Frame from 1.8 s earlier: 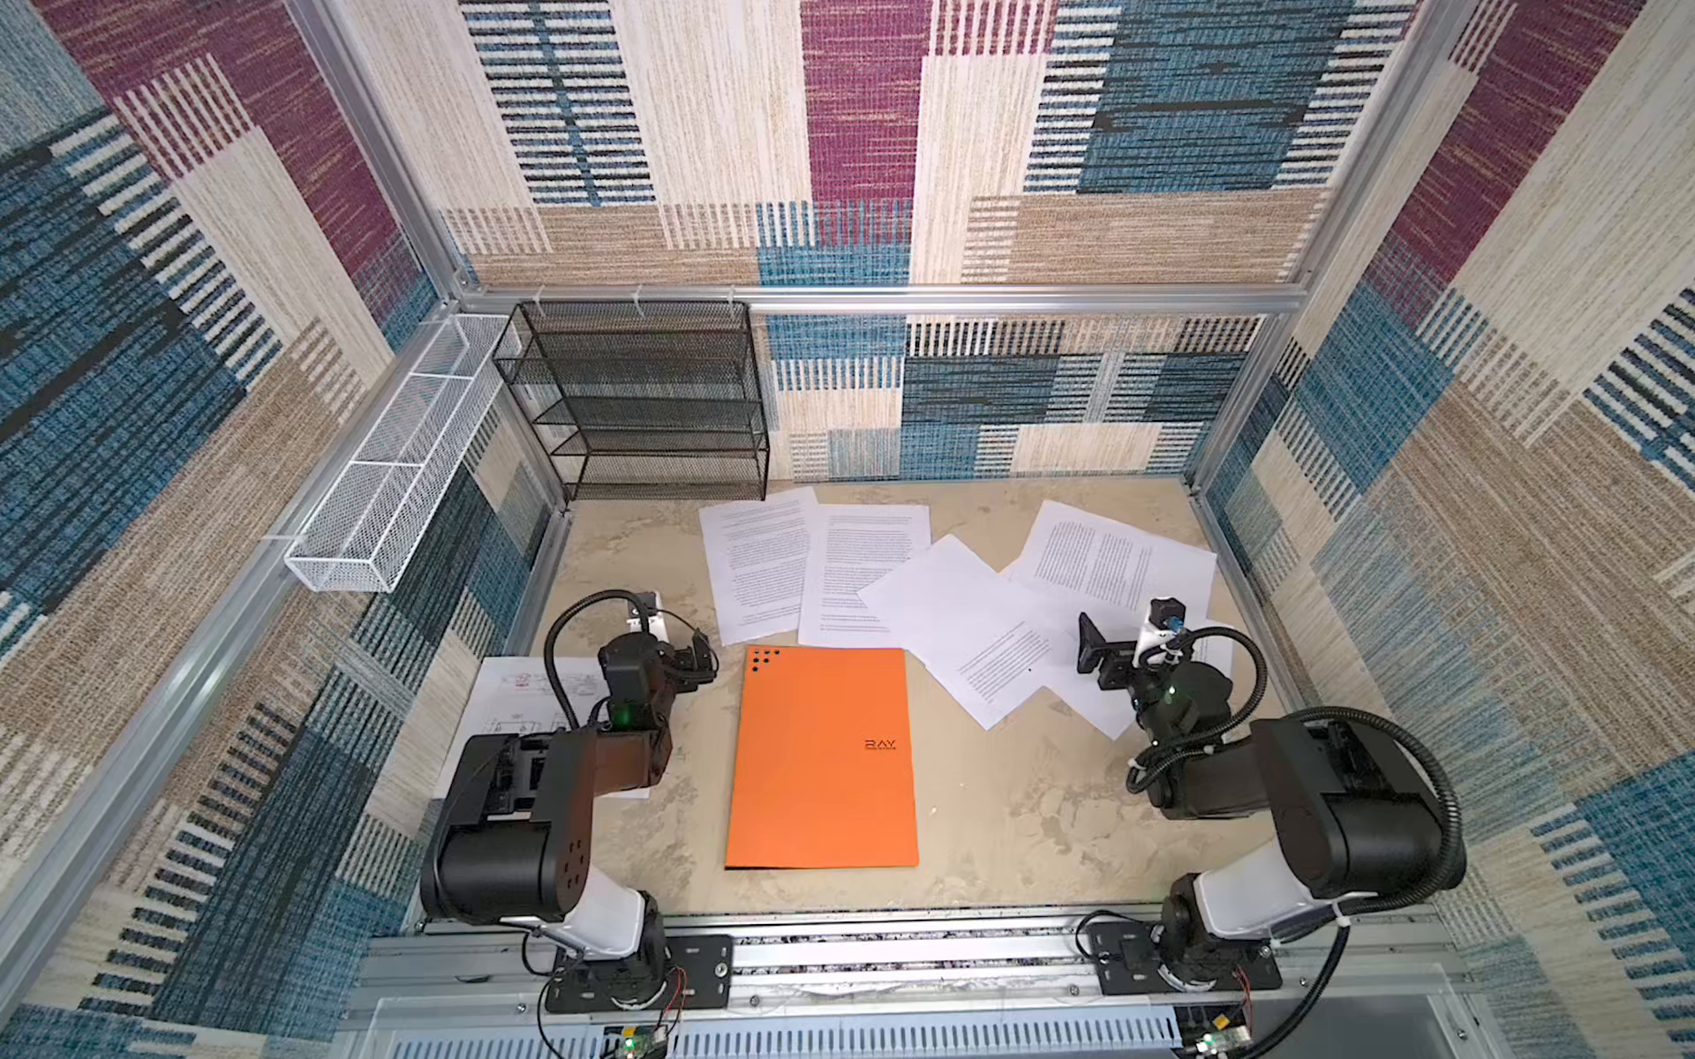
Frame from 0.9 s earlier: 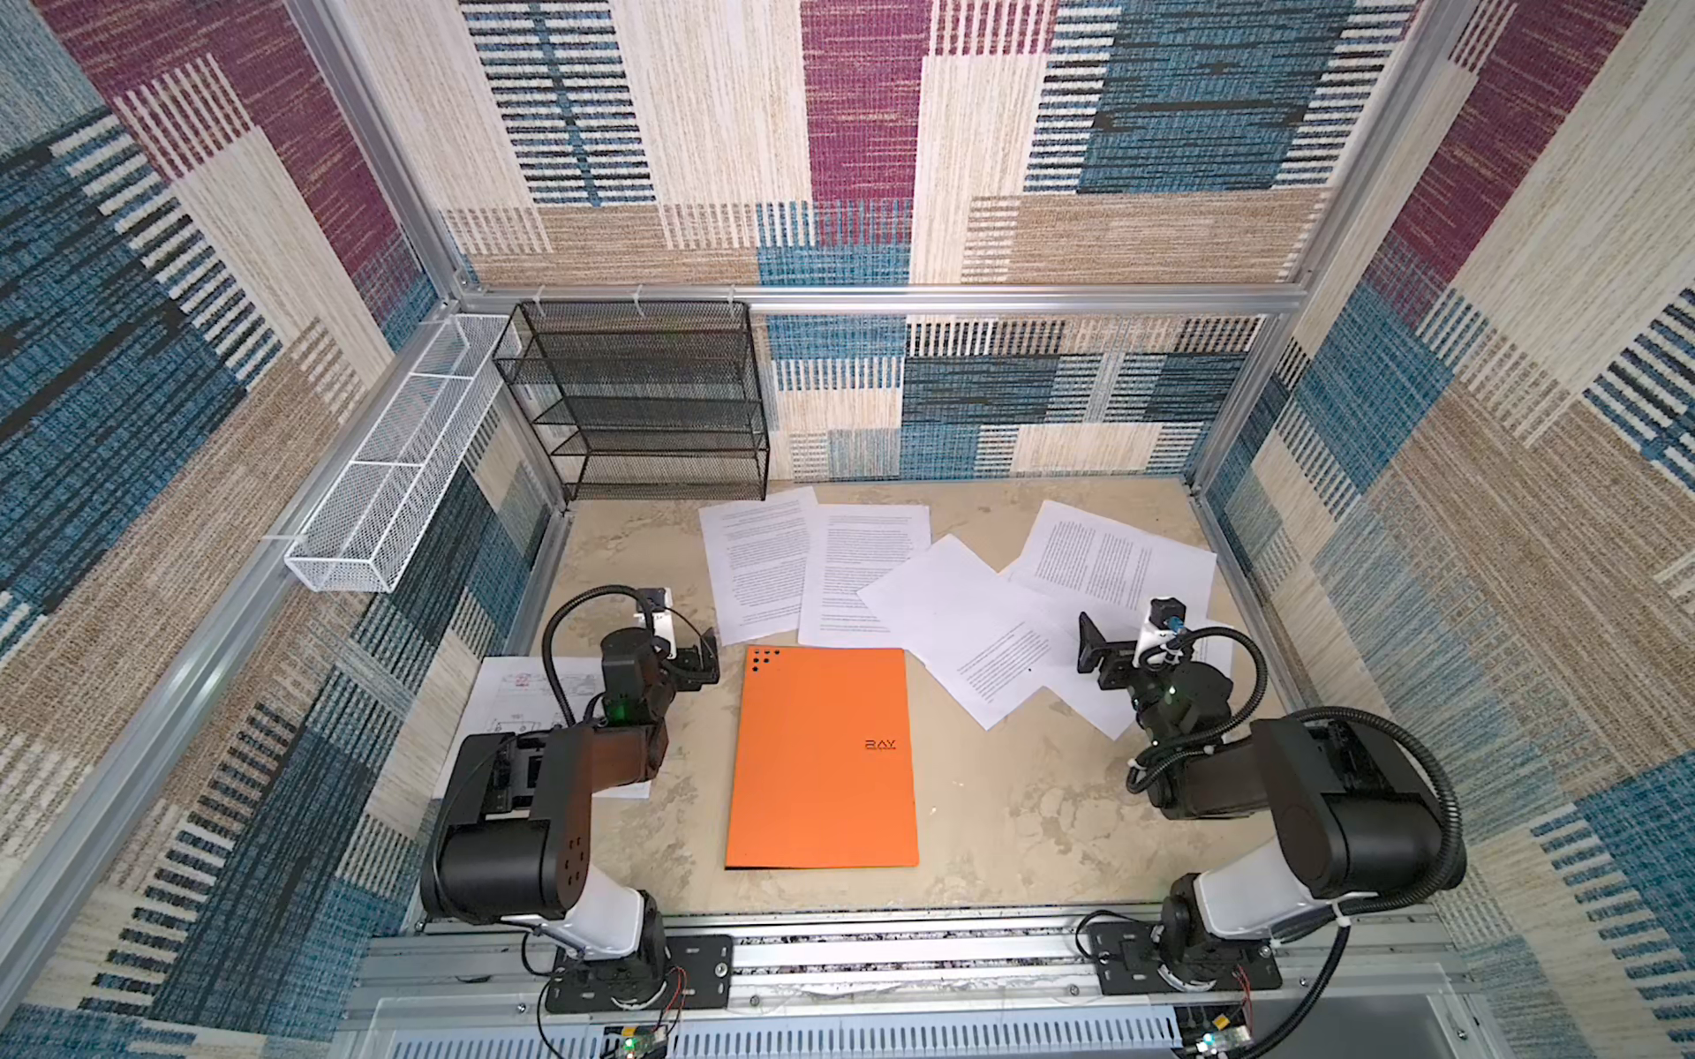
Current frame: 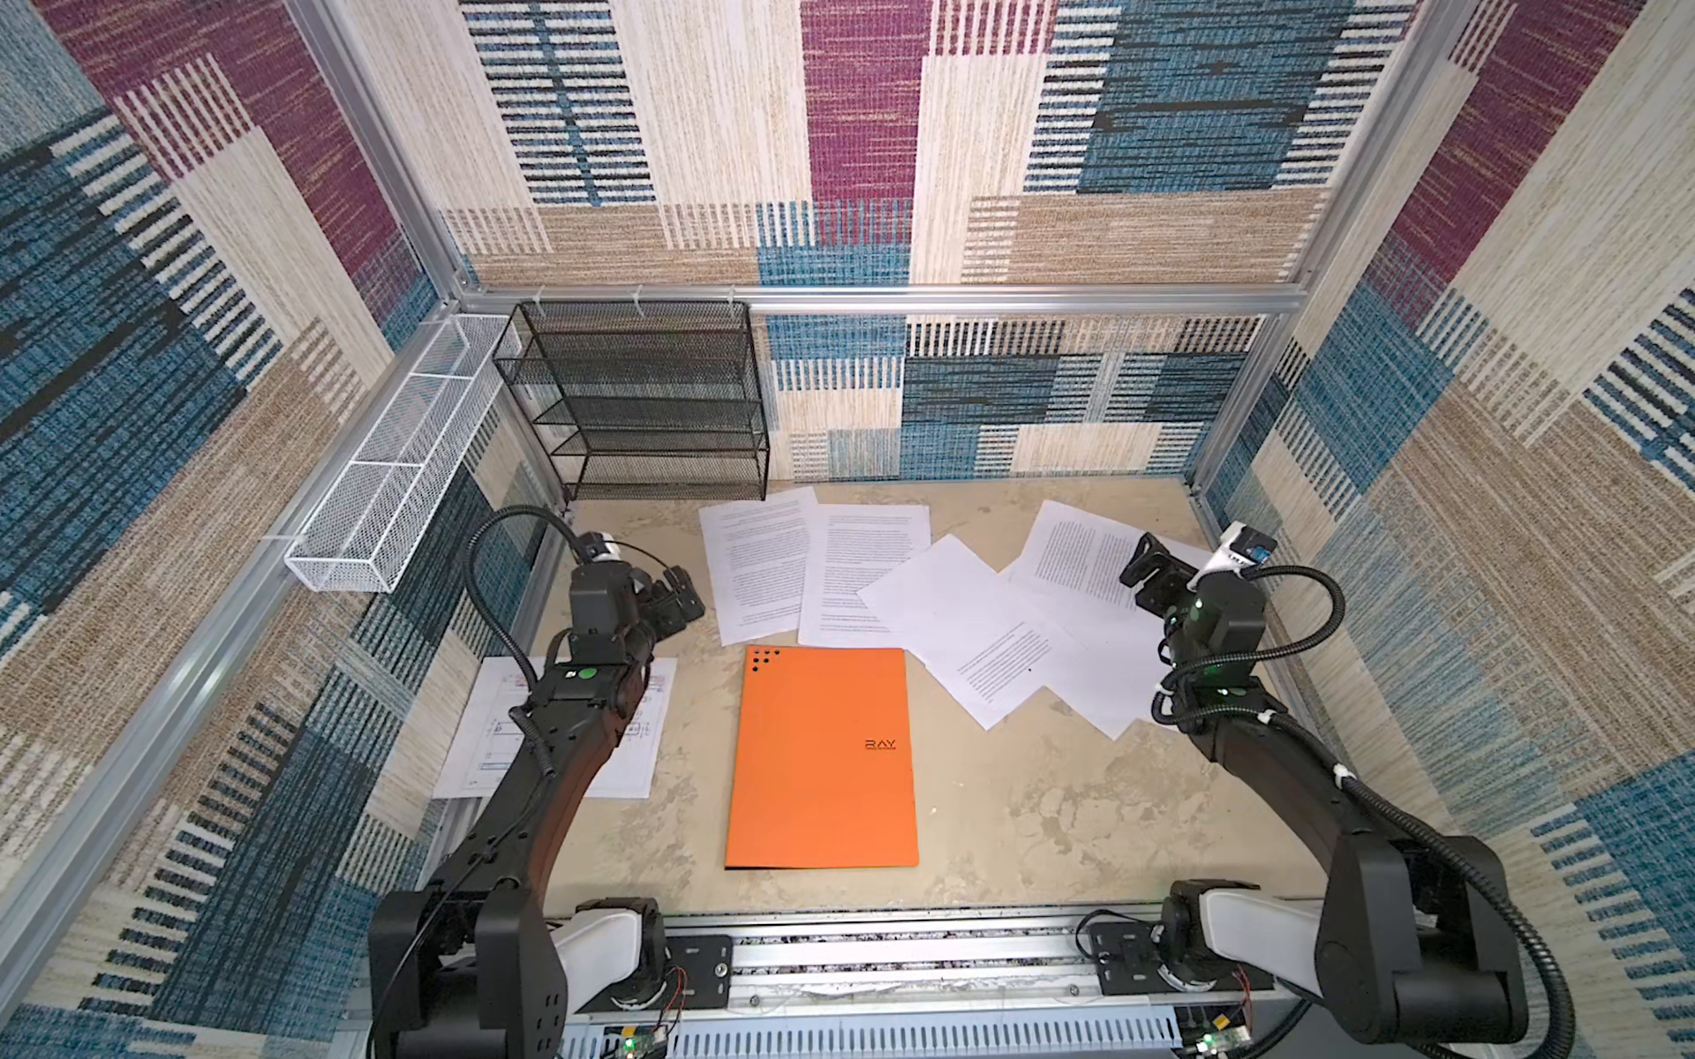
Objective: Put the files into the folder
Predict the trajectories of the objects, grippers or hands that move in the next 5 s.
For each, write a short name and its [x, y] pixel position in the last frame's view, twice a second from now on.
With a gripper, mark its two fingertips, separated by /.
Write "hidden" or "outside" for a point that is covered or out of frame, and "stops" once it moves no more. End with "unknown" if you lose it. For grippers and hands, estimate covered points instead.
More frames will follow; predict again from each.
orange folder with black interior: [824, 755] [824, 755] [835, 750] [847, 746] [858, 741] [856, 740] [854, 739] [864, 726] [870, 714] [854, 717] [800, 744]
robot's left gripper: [624, 596]/[686, 568] [721, 743]/[773, 719] [754, 723]/[782, 710] [768, 712]/[798, 697] [781, 713]/[809, 694] [779, 716]/[808, 696] [781, 712]/[809, 694] [783, 711]/[811, 690] [780, 720]/[818, 677] [700, 644]/[758, 606] [602, 582]/[668, 537]
robot's right gripper: [1146, 536]/[1206, 568] [922, 699]/[971, 703] [871, 700]/[917, 705] [863, 682]/[910, 694] [902, 665]/[950, 684] [902, 686]/[951, 705] [901, 683]/[950, 707] [896, 659]/[943, 684] [866, 640]/[902, 659] [805, 625]/[843, 637] [650, 637]/[691, 640]

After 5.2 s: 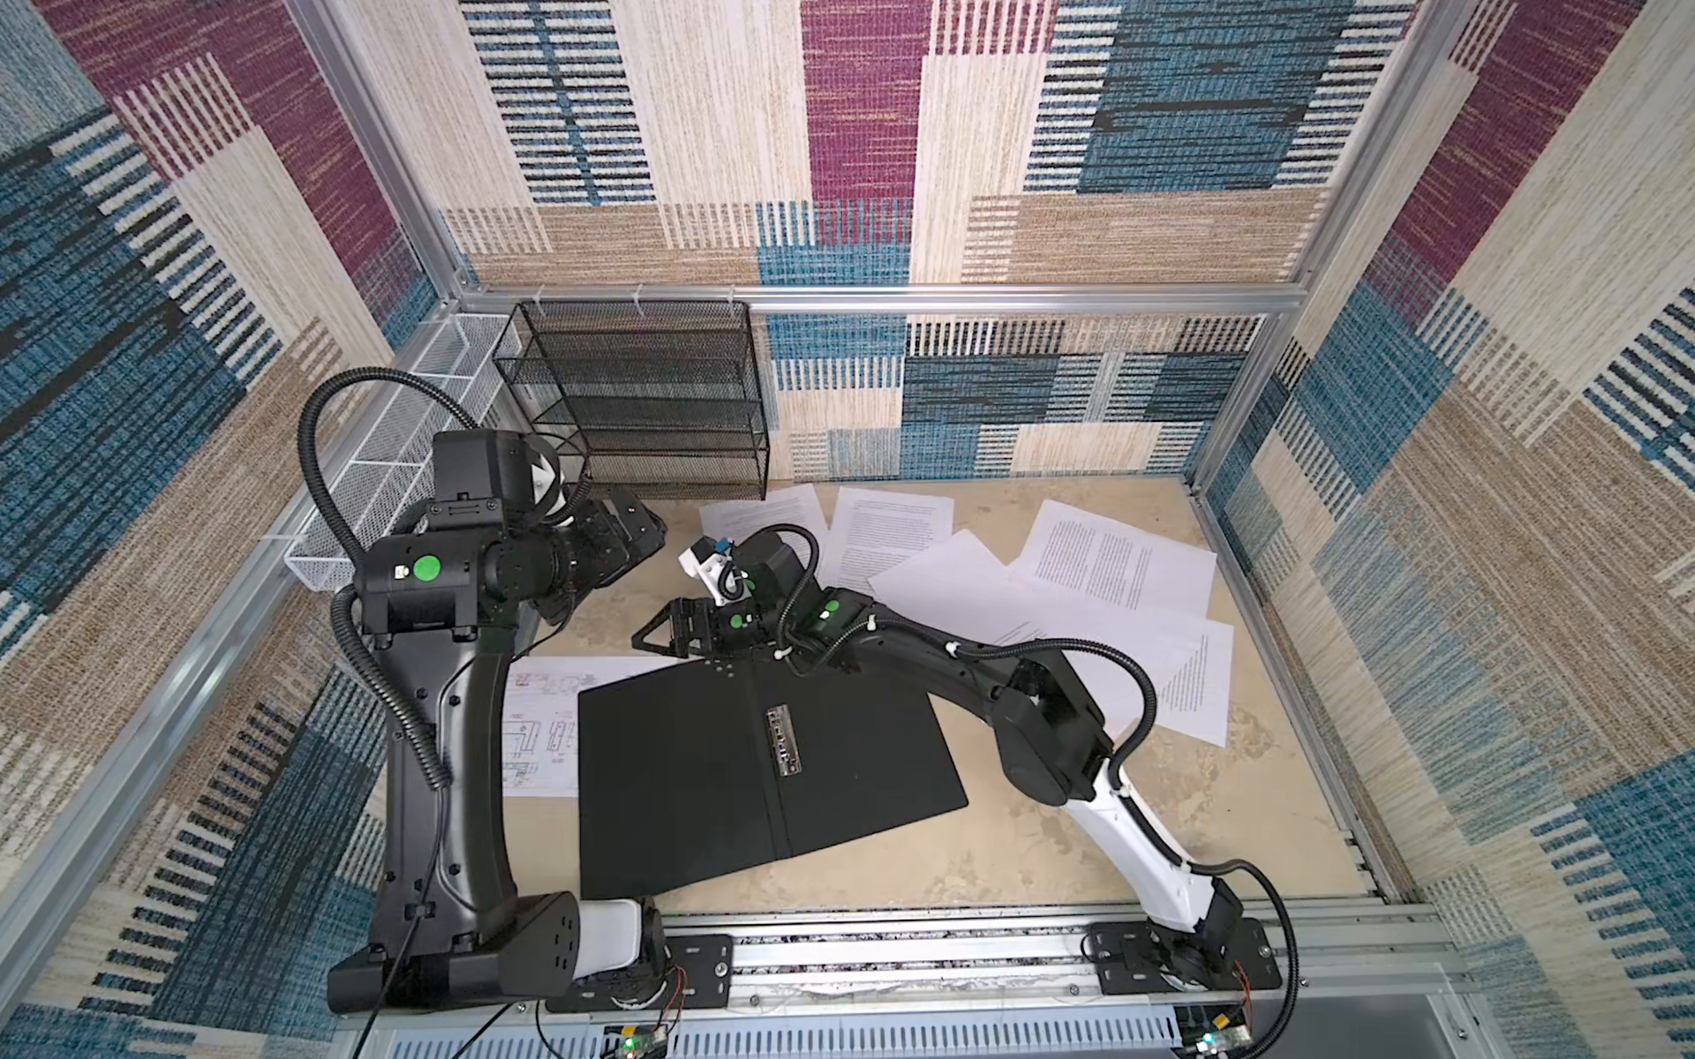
orange folder with black interior: [771, 760] [771, 760] [787, 756] [826, 748] [859, 741] stops
white sheet with technical drawing: [554, 725] [554, 725] [562, 724] [582, 720] [599, 717] stops
robot's left gripper: [599, 566]/[664, 519] [683, 707]/[731, 666] [764, 738]/[775, 730] [845, 725]/[853, 719] [848, 677]/[859, 668] [852, 681]/[858, 677] [859, 683]/[861, 681] stops
robot's right gripper: [634, 641]/[676, 644] [779, 665]/[827, 670] [857, 700]/[876, 703] [936, 663]/[949, 670] [906, 674]/[925, 678] [886, 723]/[903, 725] [879, 733]/[894, 735] [879, 737]/[890, 738] [883, 742]/[885, 742] stops

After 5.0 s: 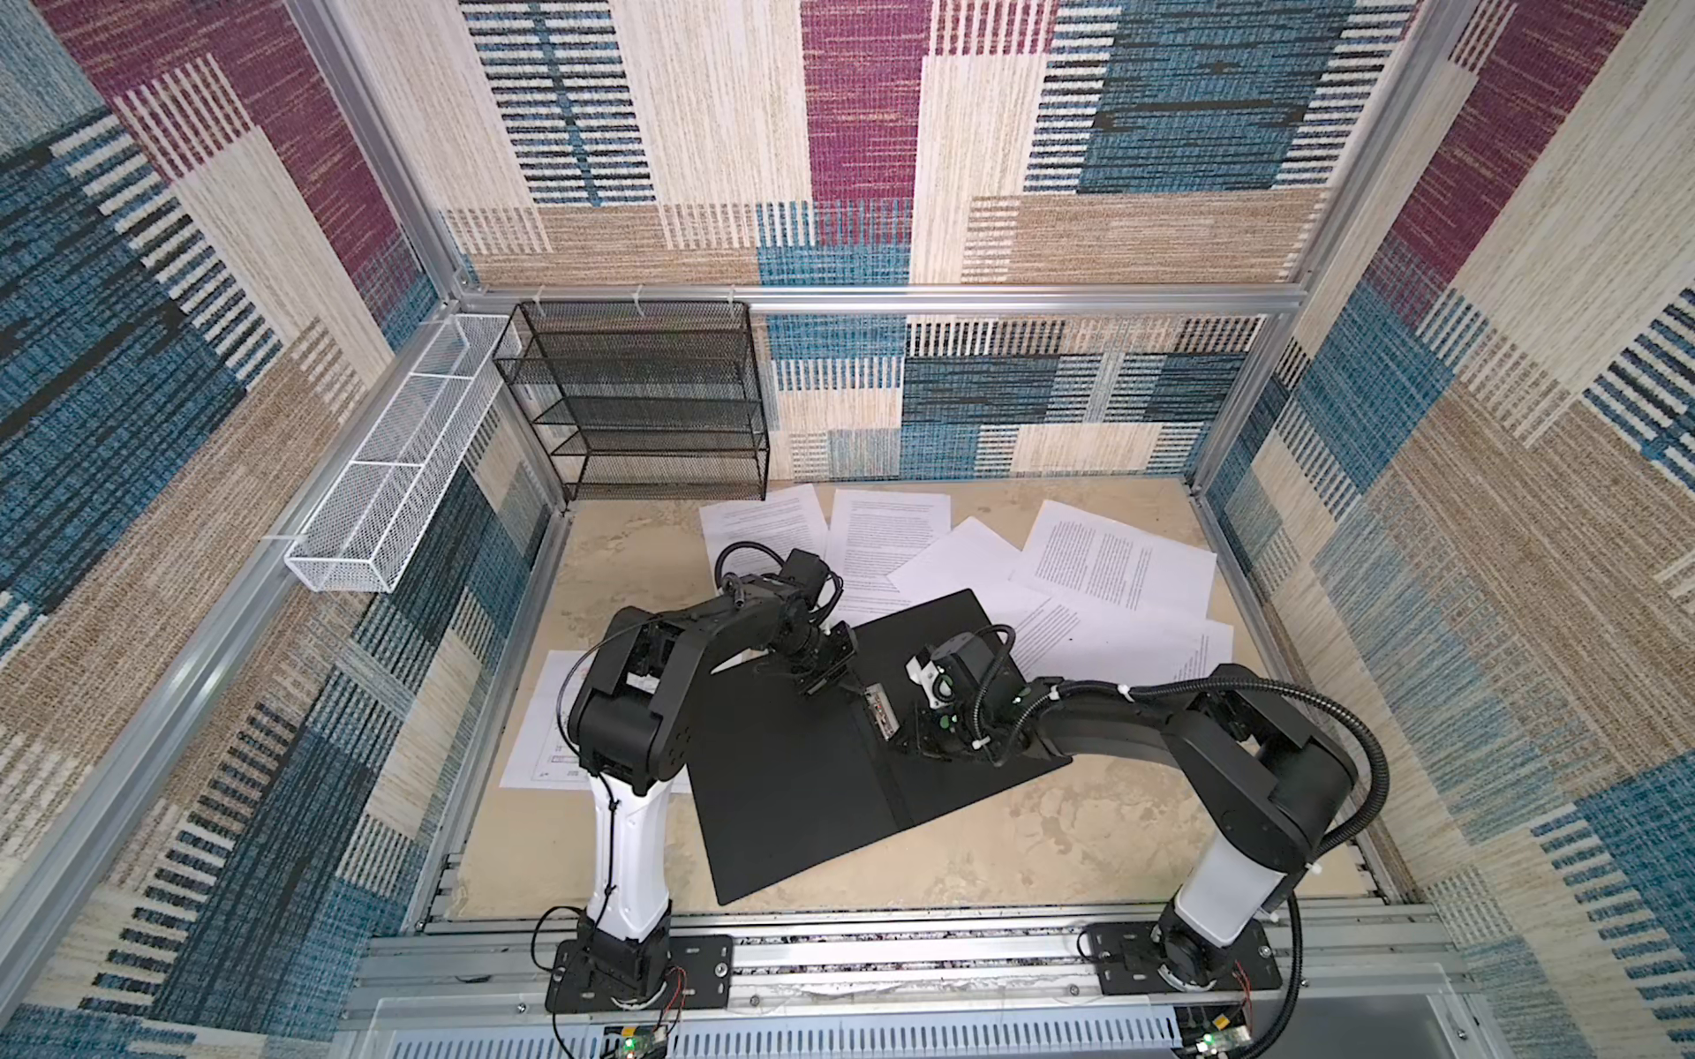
orange folder with black interior: [871, 741] [871, 741] [874, 739] [874, 742] [876, 744] [887, 740] [887, 727] [882, 710] [898, 709] [903, 712] [886, 700]
white sheet with technical drawing: [609, 720] [609, 720] [612, 712] [616, 725] [624, 737] [632, 747] [633, 746] [630, 741] [637, 744] [643, 746] [626, 724]
robot's left gripper: [867, 686]/[867, 686] [867, 686]/[867, 686] [869, 689]/[869, 689] [872, 689]/[872, 689] [873, 690]/[873, 690] [885, 680]/[885, 680] [883, 671]/[883, 671] [875, 659]/[875, 659] [883, 661]/[883, 661] [887, 663]/[887, 663] [880, 649]/[883, 647]
robot's right gripper: [889, 746]/[894, 747] [889, 746]/[892, 747] [897, 746]/[898, 746] [913, 739]/[914, 740] [917, 737]/[919, 738] [934, 716]/[935, 717] [929, 715]/[930, 715] [925, 696]/[926, 697] [941, 683]/[942, 683] [940, 677]/[941, 678] [920, 691]/[922, 691]

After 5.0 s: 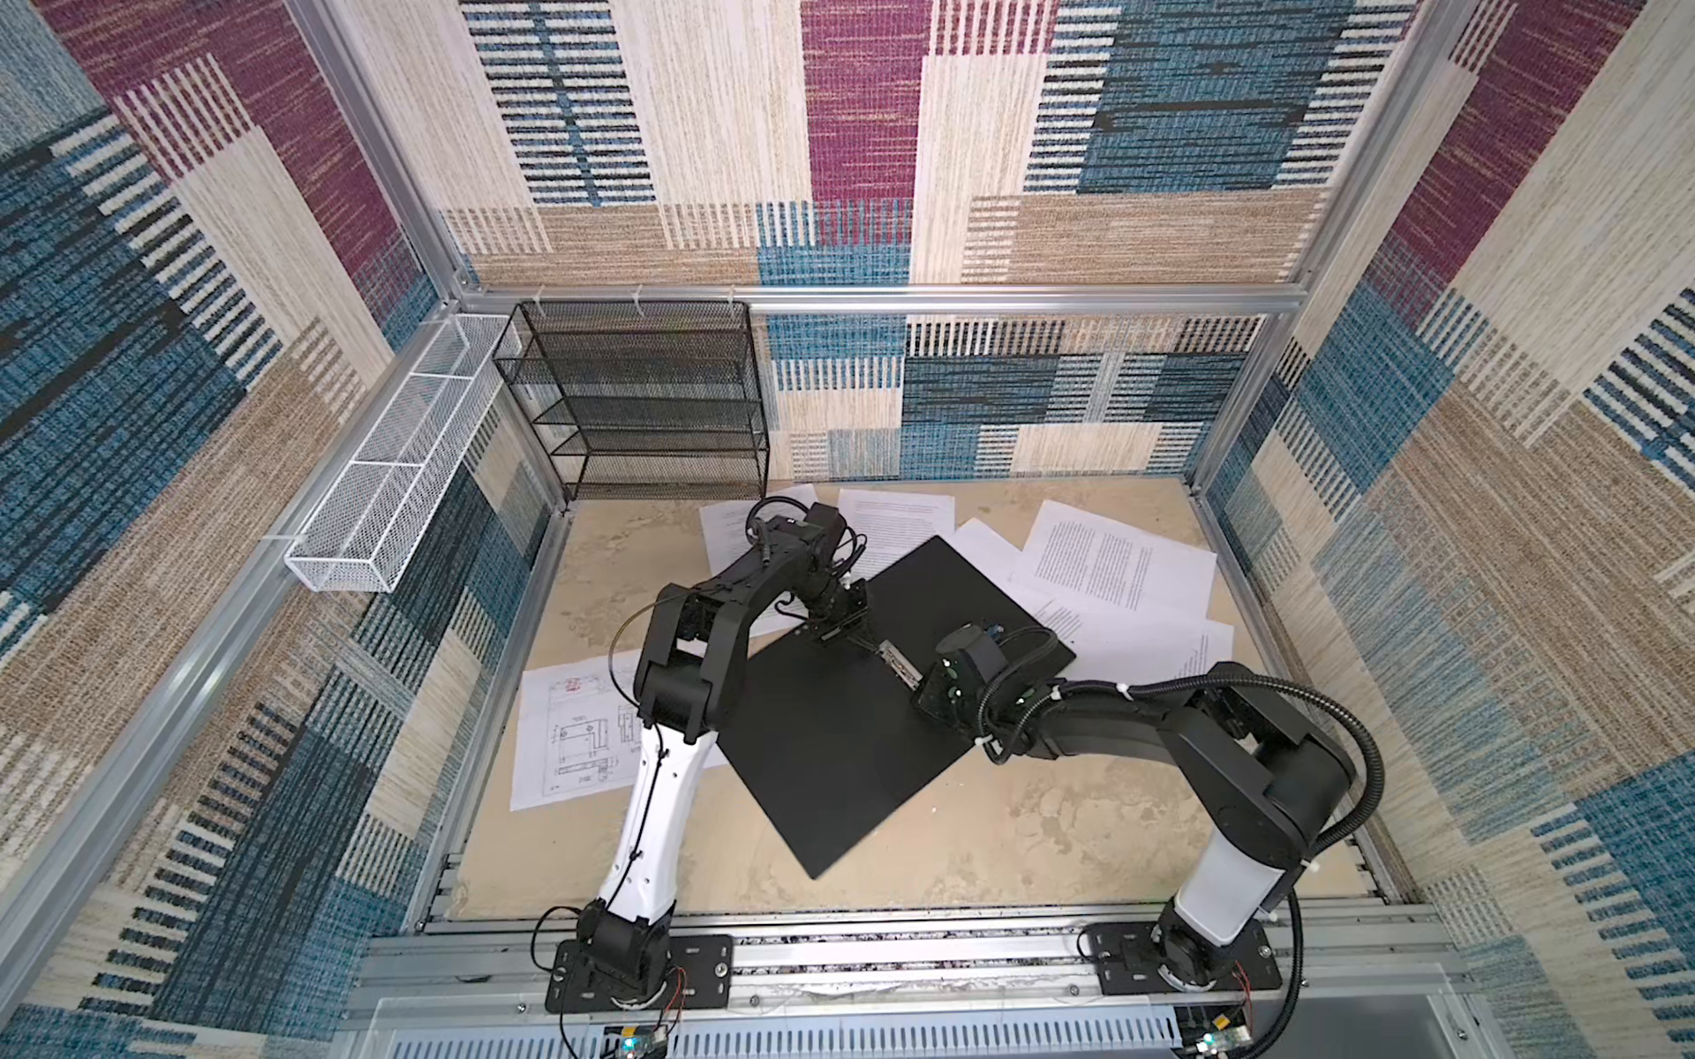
orange folder with black interior: [885, 699] [869, 692] [853, 699] [840, 703] [840, 707] [840, 707] [843, 707] [849, 708] stops
white sheet with technical drawing: [625, 723] [618, 687] [601, 699] [592, 688] [593, 686] [594, 685] [596, 683] [598, 688] stops
robot's left gripper: [879, 647]/[882, 645] [881, 645]/[888, 641] [866, 648]/[881, 640] [861, 654]/[867, 651] [862, 660]/[864, 660] [864, 661]/[865, 661] [864, 663]/[864, 663] [868, 669]/[868, 669] [871, 670]/[871, 670] [870, 648]/[883, 639] [840, 651]/[873, 620]
robot's right gripper: [916, 693]/[917, 693] [876, 699]/[878, 700] [869, 700]/[878, 706] [855, 708]/[865, 712] [852, 698]/[867, 703] [846, 714]/[856, 717] [850, 721]/[851, 721] [862, 729]/[864, 730] [880, 717]/[881, 717] [875, 695]/[894, 705] [887, 693]/[891, 694]

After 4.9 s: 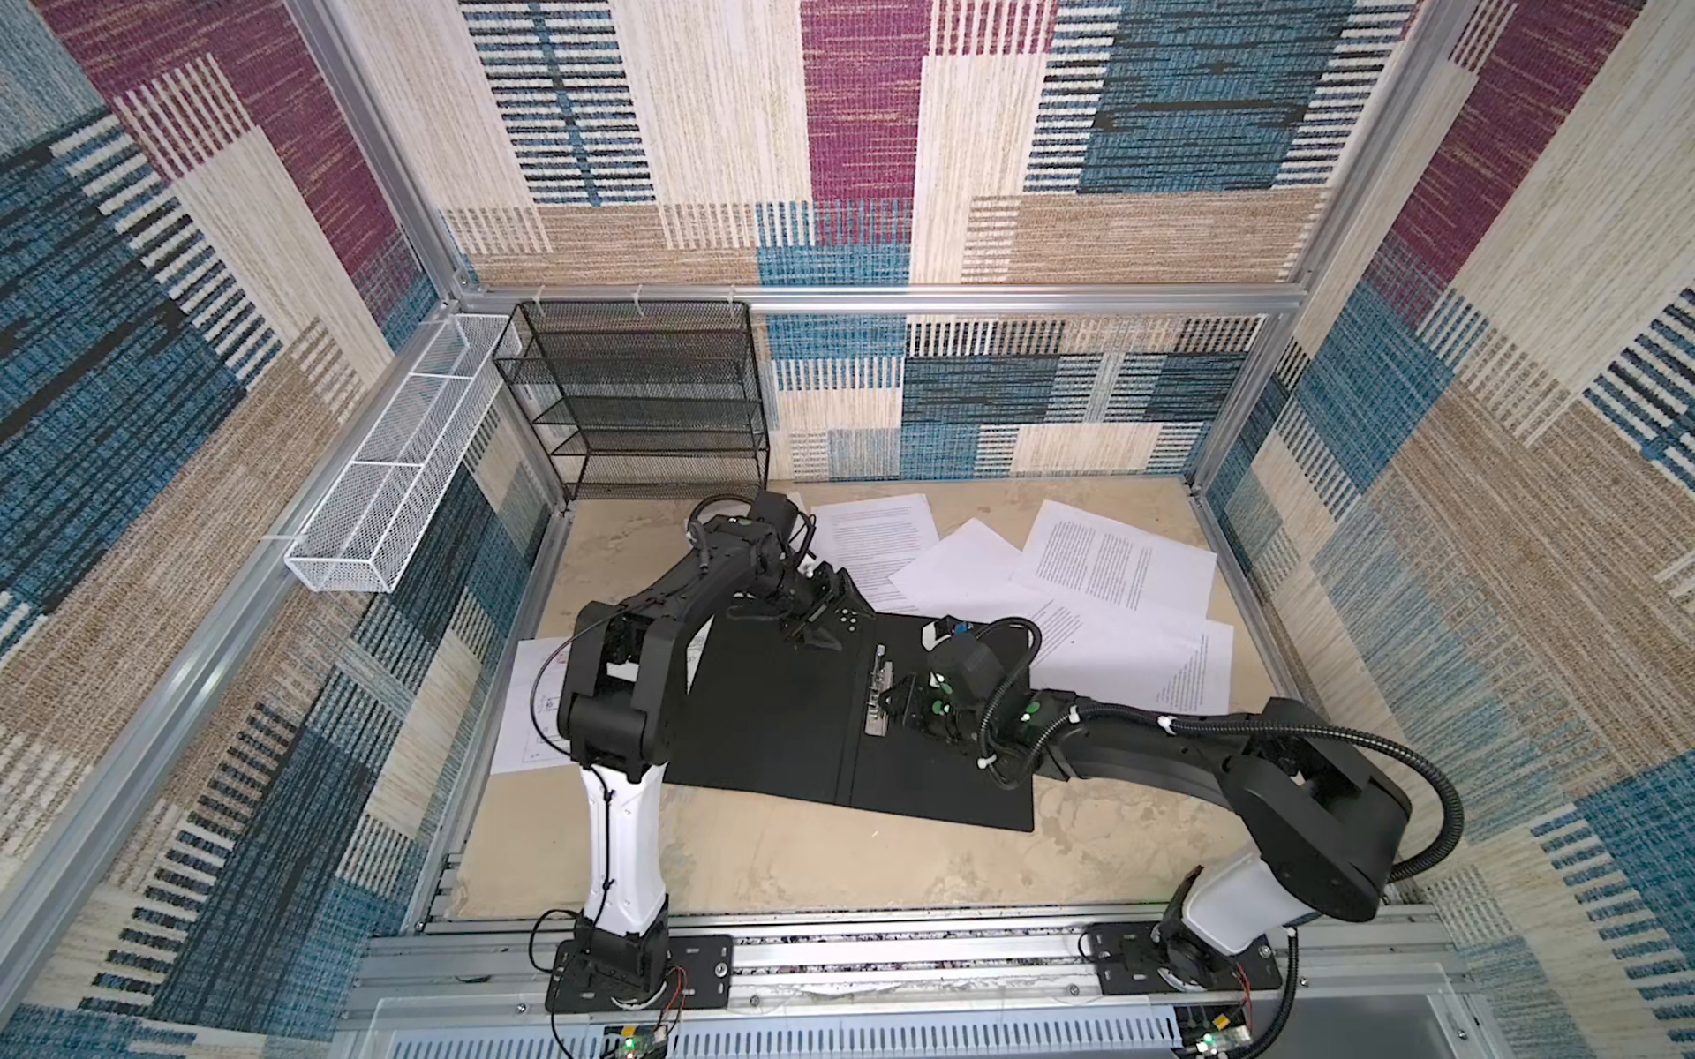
white sheet with technical drawing: [604, 699] [604, 699] [607, 746] [612, 744] [628, 732] [652, 700] [682, 624] [729, 586] stops
robot's left gripper: [848, 638]/[877, 609] [807, 728]/[847, 700] [835, 750]/[873, 722] [709, 705]/[748, 668] [643, 739]/[668, 690] [618, 701]/[643, 658] [662, 601]/[693, 573] [719, 582]/[748, 557] [713, 594]/[741, 566] stops
robot's right gripper: [882, 697]/[897, 702] [947, 702]/[948, 703] [974, 698]/[975, 699] [950, 624]/[968, 632] [885, 583]/[927, 589] [835, 573]/[882, 570] [775, 568]/[817, 560] [761, 620]/[804, 613] [778, 572]/[822, 579] [786, 570]/[829, 583] [766, 574]/[805, 594]

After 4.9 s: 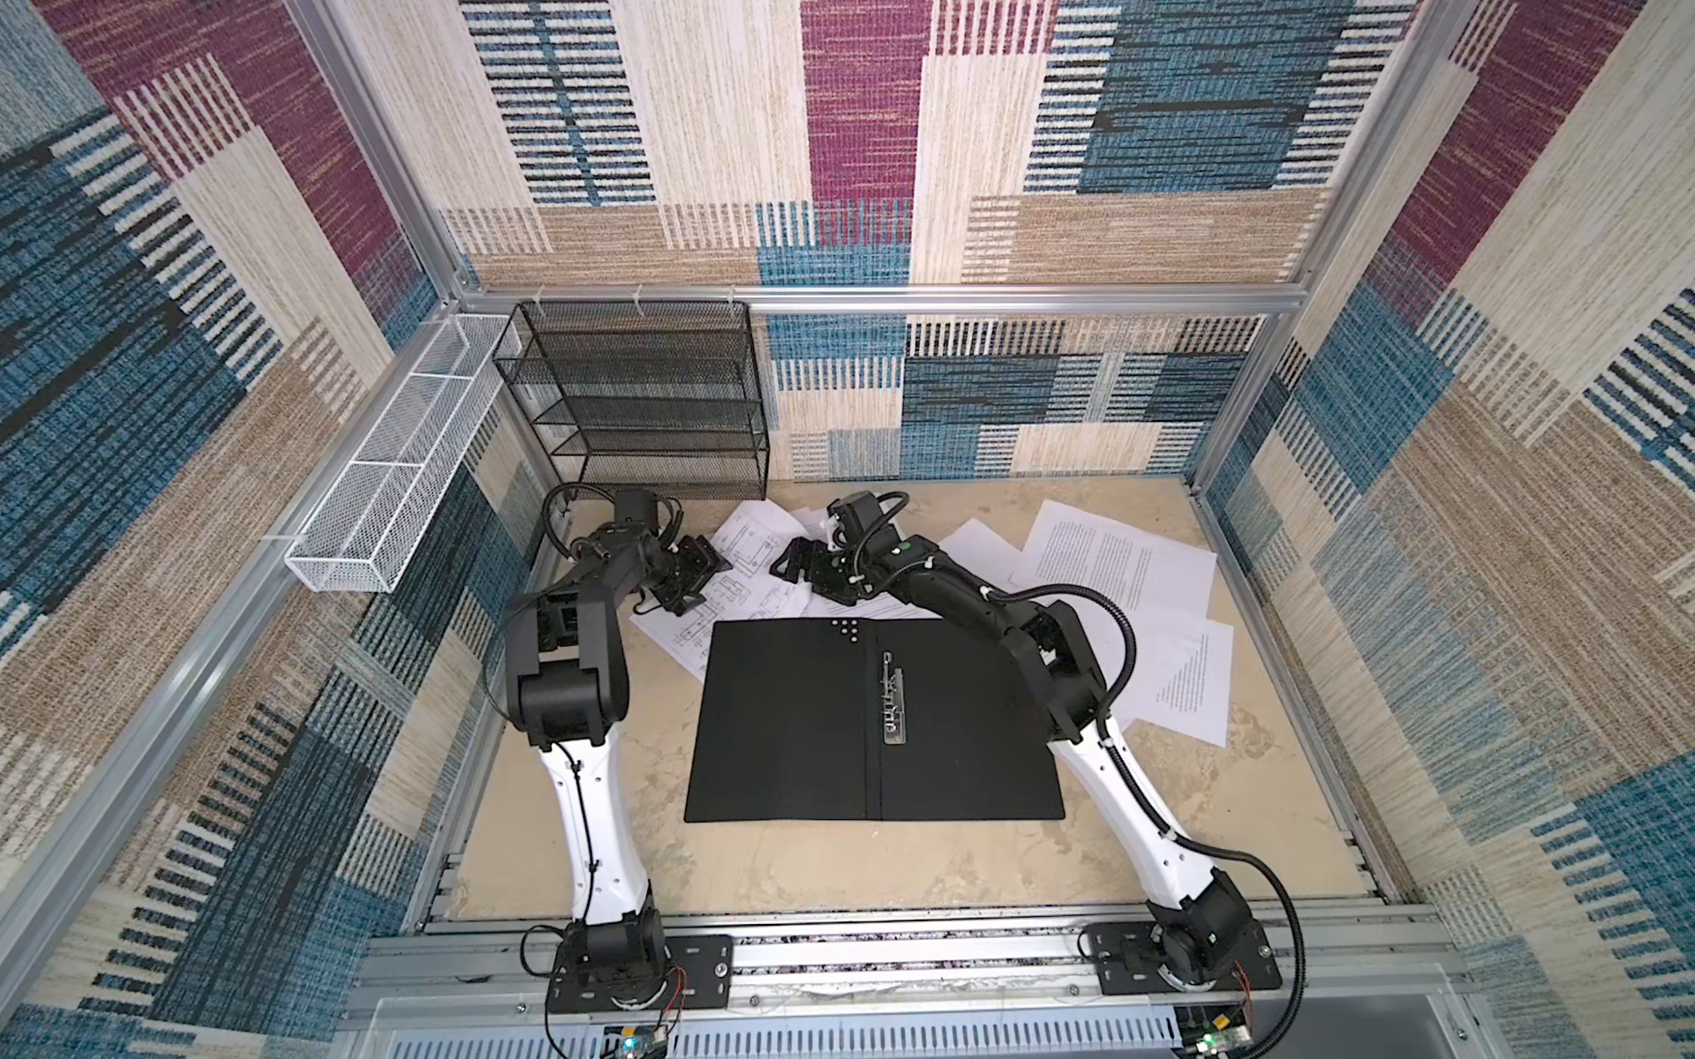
white sheet with technical drawing: [726, 593] [729, 596] [732, 594] [738, 584] [755, 556] [824, 511] [921, 568] [973, 676] [967, 708] stops
robot's left gripper: [709, 600]/[734, 571] [709, 600]/[732, 571] [708, 600]/[730, 570] [708, 600]/[729, 570] [699, 609]/[732, 563] [684, 603]/[736, 567] [757, 674]/[815, 650] [755, 700]/[814, 676] stops
robot's right gripper: [772, 570]/[812, 588] [759, 589]/[790, 608] [778, 588]/[803, 603] [790, 592]/[798, 597] [791, 559]/[792, 560] [877, 474]/[878, 474] [993, 557]/[994, 558] [1030, 665]/[1032, 665] stops

